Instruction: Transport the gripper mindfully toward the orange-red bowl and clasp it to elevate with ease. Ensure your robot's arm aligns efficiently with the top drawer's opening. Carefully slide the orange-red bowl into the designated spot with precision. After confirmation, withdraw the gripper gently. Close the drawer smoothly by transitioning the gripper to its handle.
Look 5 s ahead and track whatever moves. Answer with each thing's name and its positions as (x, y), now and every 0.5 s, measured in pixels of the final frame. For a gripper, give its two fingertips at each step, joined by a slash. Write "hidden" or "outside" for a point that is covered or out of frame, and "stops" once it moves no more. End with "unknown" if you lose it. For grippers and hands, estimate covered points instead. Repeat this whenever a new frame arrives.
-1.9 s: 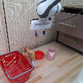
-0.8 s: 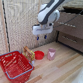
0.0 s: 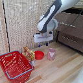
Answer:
orange-red bowl: (39, 55) (39, 55) (39, 55) (39, 55) (39, 55) (39, 55) (38, 54) (38, 49) (39, 42) (40, 34) (43, 25)
gripper: (47, 45)/(40, 46) (48, 49)/(41, 50) (47, 51)/(41, 52) (47, 53)/(40, 54) (46, 55)/(40, 55) (44, 55)/(43, 55) (42, 54)/(42, 54) (42, 49)/(42, 49) (43, 42)/(43, 42) (45, 35)/(45, 35) (47, 27)/(47, 27)

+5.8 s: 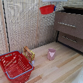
orange-red bowl: (47, 9) (51, 5) (54, 1) (61, 2) (68, 4) hidden hidden hidden hidden hidden hidden
gripper: (53, 10)/(53, 10) (57, 1)/(57, 1) outside outside (76, 4)/(75, 4) (78, 8)/(78, 8) (80, 8)/(75, 7) (81, 4)/(72, 3) outside outside outside

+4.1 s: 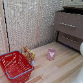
gripper: outside outside outside outside outside outside/(68, 0) outside/(68, 2) outside/(64, 7) (67, 4)/(61, 13) (63, 10)/(58, 19) (60, 20)/(57, 28)

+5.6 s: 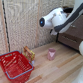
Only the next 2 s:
brown drawer with metal handle: (69, 23) (69, 23) (69, 24) (70, 22) (72, 21)
gripper: (65, 21)/(61, 29) (68, 22)/(64, 29) (67, 24)/(64, 28) (68, 23)/(67, 24) (71, 20)/(70, 21)

